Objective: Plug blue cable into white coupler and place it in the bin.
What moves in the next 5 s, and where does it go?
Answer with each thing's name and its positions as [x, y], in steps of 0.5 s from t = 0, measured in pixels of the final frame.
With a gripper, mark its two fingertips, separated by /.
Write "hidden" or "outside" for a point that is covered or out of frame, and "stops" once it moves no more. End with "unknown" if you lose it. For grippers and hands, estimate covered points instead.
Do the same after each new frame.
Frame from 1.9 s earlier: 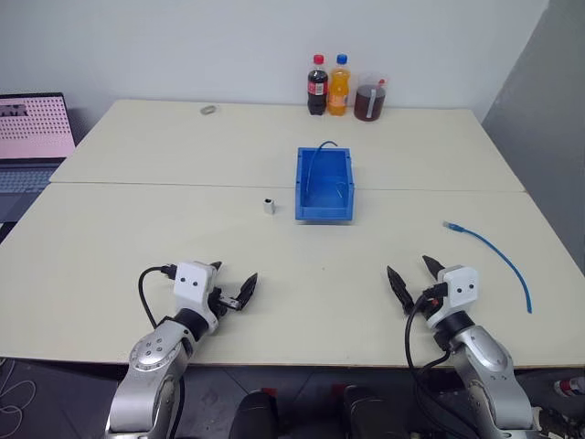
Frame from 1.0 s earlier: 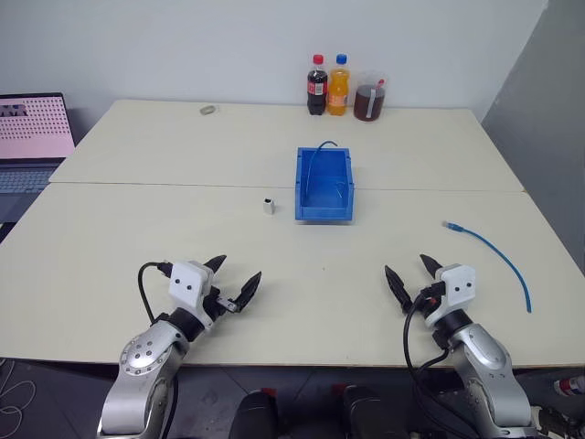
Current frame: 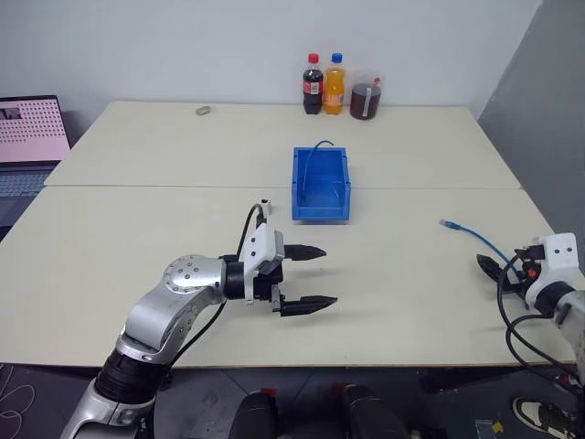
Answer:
blue ethernet cable: [497, 252] [497, 252] [473, 254] [414, 259] [354, 264] [334, 265] [334, 265] [334, 265] [358, 254] [383, 243] [399, 236]
left gripper: [326, 253]/[337, 299] [332, 254]/[342, 300] [320, 257]/[331, 301] [285, 261]/[298, 299] [250, 265]/[266, 297] [245, 259]/[262, 289] [271, 251]/[284, 282] [284, 263]/[290, 280] [299, 263]/[303, 275] [314, 262]/[317, 269] [323, 262]/[325, 266]
right gripper: [476, 254]/[515, 250] [478, 250]/[502, 243] [456, 252]/[467, 244] [397, 259]/[404, 247] [338, 265]/[341, 250] [319, 290]/[320, 255] [323, 307]/[331, 265] [322, 299]/[335, 259] [319, 291]/[334, 257] [316, 282]/[333, 256] [314, 272]/[328, 253]

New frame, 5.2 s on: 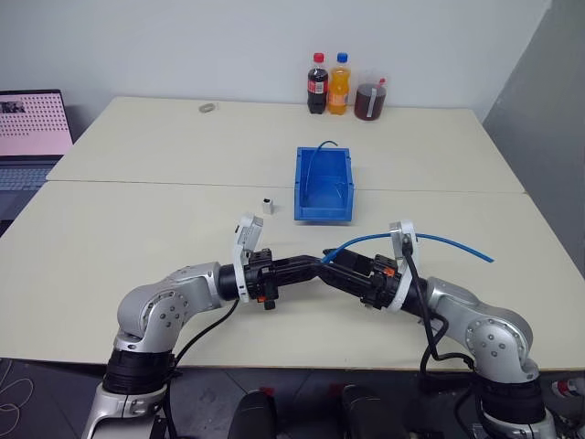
blue ethernet cable: [399, 237] [403, 239] [391, 244] [394, 240] [397, 235] [397, 231] [397, 232] [409, 234] [408, 235] [380, 239] [366, 242]
white coupler: [269, 207] [269, 207] [269, 207] [269, 207] [269, 207] [269, 207] hidden hidden [296, 265] [304, 287] [304, 287]
left gripper: [323, 262]/[325, 266] [324, 264]/[326, 269] [314, 268]/[319, 281] [287, 250]/[302, 267] [261, 222]/[287, 237] [264, 204]/[290, 217] [273, 198]/[289, 206] [285, 224]/[294, 232] [300, 262]/[307, 276] [308, 283]/[314, 301] [309, 283]/[315, 301]
right gripper: [314, 267]/[324, 251] [316, 257]/[319, 252] [310, 266]/[313, 262] [313, 261]/[315, 256] [317, 254]/[319, 249] [316, 248]/[319, 244] [317, 248]/[319, 244] [325, 252]/[329, 247] [324, 261]/[328, 254] [305, 273]/[307, 266] [298, 280]/[299, 272]

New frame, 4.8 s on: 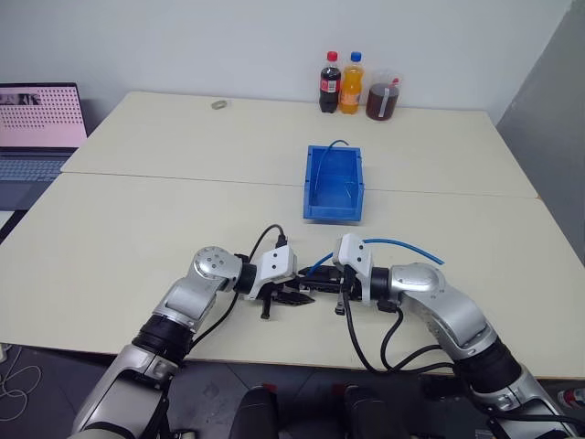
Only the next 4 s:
blue ethernet cable: [366, 242] [367, 242] [364, 242] [360, 242] [358, 241] [395, 190] [380, 144] [371, 178] [368, 209]
white coupler: [304, 287] [304, 287] [304, 289] [304, 292] [303, 294] [320, 236] [331, 185] [329, 179] [326, 181]
left gripper: [309, 283]/[315, 301] [309, 283]/[315, 301] [309, 283]/[315, 302] [308, 284]/[315, 302] [306, 282]/[312, 305] [275, 230]/[295, 262] [269, 204]/[296, 235] [253, 201]/[281, 230] [228, 207]/[257, 231]
right gripper: [297, 280]/[298, 272] [300, 281]/[301, 272] [299, 283]/[300, 274] [299, 285]/[299, 276] [298, 285]/[299, 276] [321, 225]/[323, 217] [330, 163]/[330, 157] [368, 200]/[371, 179] [397, 247]/[406, 214]

